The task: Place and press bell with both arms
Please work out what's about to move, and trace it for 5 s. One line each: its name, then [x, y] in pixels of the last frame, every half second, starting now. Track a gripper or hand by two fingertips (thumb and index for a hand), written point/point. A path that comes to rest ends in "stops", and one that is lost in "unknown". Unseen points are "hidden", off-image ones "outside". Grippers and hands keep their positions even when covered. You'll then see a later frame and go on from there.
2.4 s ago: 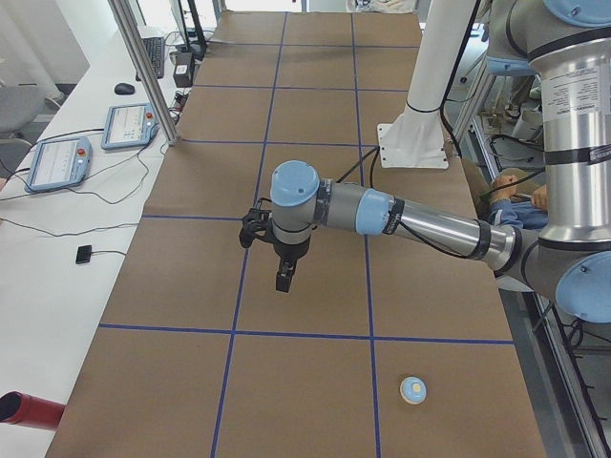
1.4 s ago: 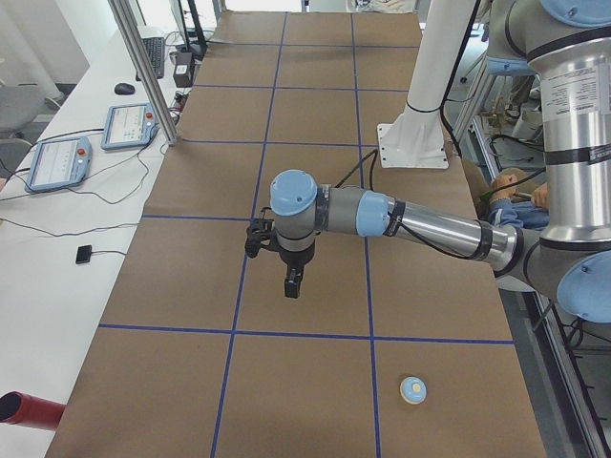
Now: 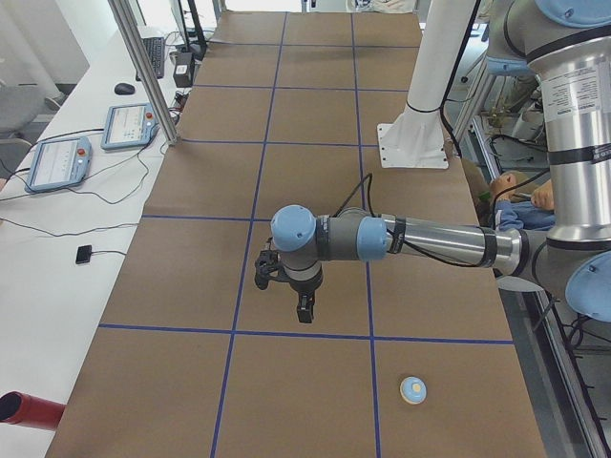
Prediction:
small blue and white bell: [413, 390] [413, 390] [413, 390] [413, 390] [413, 390] [413, 390] [413, 390] [413, 390] [403, 369] [376, 313] [348, 258]
left gripper: [305, 323]/[305, 319] [347, 365]/[347, 358] [385, 403]/[385, 393] [393, 409]/[392, 395] [402, 415]/[400, 396] [408, 419]/[405, 396] [410, 418]/[406, 395] [410, 416]/[406, 394] [399, 393]/[397, 373] [370, 333]/[370, 317] [342, 274]/[344, 260]
hand on the left: [515, 180]/[509, 176] [516, 181]/[510, 177] [517, 182]/[512, 177] [520, 182]/[518, 177] [523, 181]/[524, 177] stops

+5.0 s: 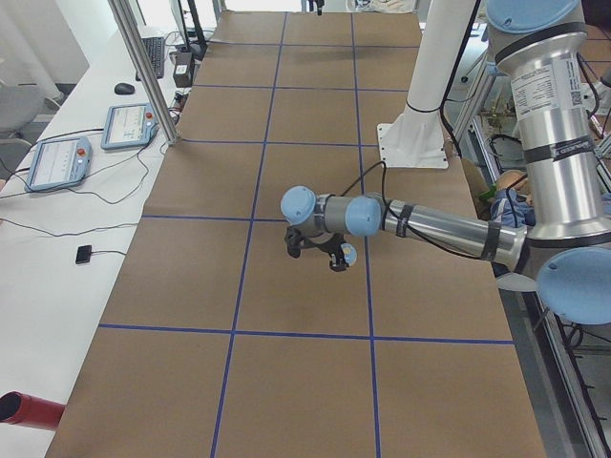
small blue and white bell: [347, 254] [328, 215] [310, 177] [292, 138] [296, 140] stops
left gripper: [340, 270]/[342, 257] [323, 229]/[325, 218] [307, 187]/[308, 179] [290, 146]/[291, 140] [294, 147]/[295, 141] [297, 148]/[298, 141] [298, 147]/[298, 141] [298, 145]/[297, 139] [294, 161]/[293, 155] [289, 177]/[289, 172] [286, 192]/[287, 187]
right gripper: [319, 15]/[319, 13] [316, 19]/[316, 17] [314, 22]/[314, 20] [311, 26]/[311, 24] [311, 27]/[311, 25] [311, 28]/[311, 26] [310, 28]/[310, 26] [308, 29]/[308, 28] [303, 56]/[303, 54] [298, 84]/[298, 82] [294, 109]/[294, 108]
hand on the right: outside outside outside [529, 198]/[533, 206] [529, 198]/[533, 206] [534, 195]/[540, 204] [555, 187]/[562, 195] [589, 176]/[594, 181] outside outside outside

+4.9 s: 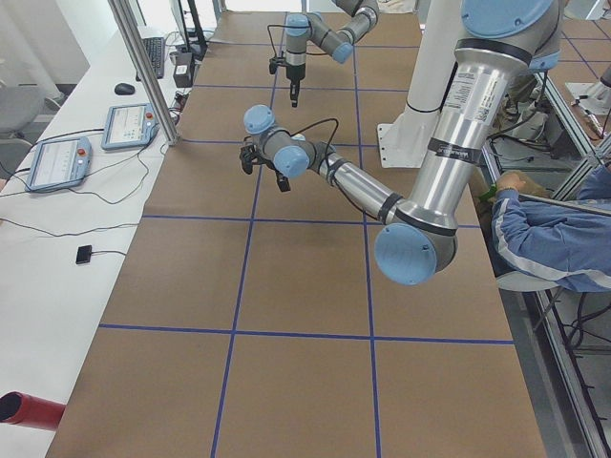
left gripper: [285, 191]/[286, 186] [287, 197]/[287, 192] [288, 202]/[288, 197] [288, 203]/[288, 198] [288, 202]/[288, 198] [288, 205]/[288, 200] [280, 229]/[281, 225] [275, 275]/[277, 271] [270, 316]/[273, 312] [272, 319]/[274, 315] [273, 321]/[275, 318]
right gripper: [294, 107]/[294, 105] [295, 120]/[295, 118] [297, 132]/[297, 130] [296, 136]/[296, 134] [295, 122]/[295, 120] [294, 88]/[294, 86] [293, 44]/[293, 42] outside outside outside [316, 10]/[316, 9]

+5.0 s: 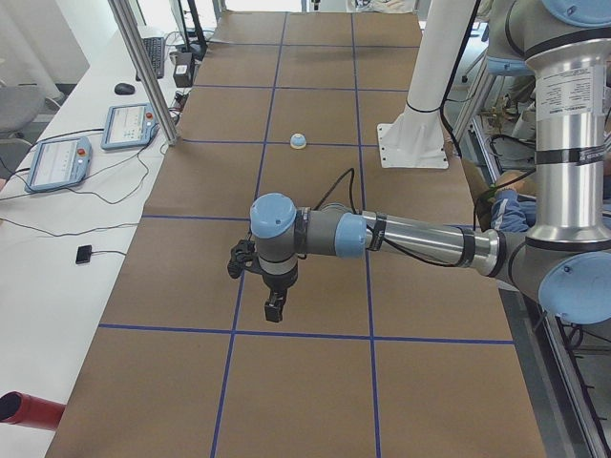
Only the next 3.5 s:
right gripper: [316, 10]/[316, 9] [315, 14]/[315, 12] [313, 17]/[313, 15] [310, 19]/[310, 17] [306, 21]/[306, 19] stops

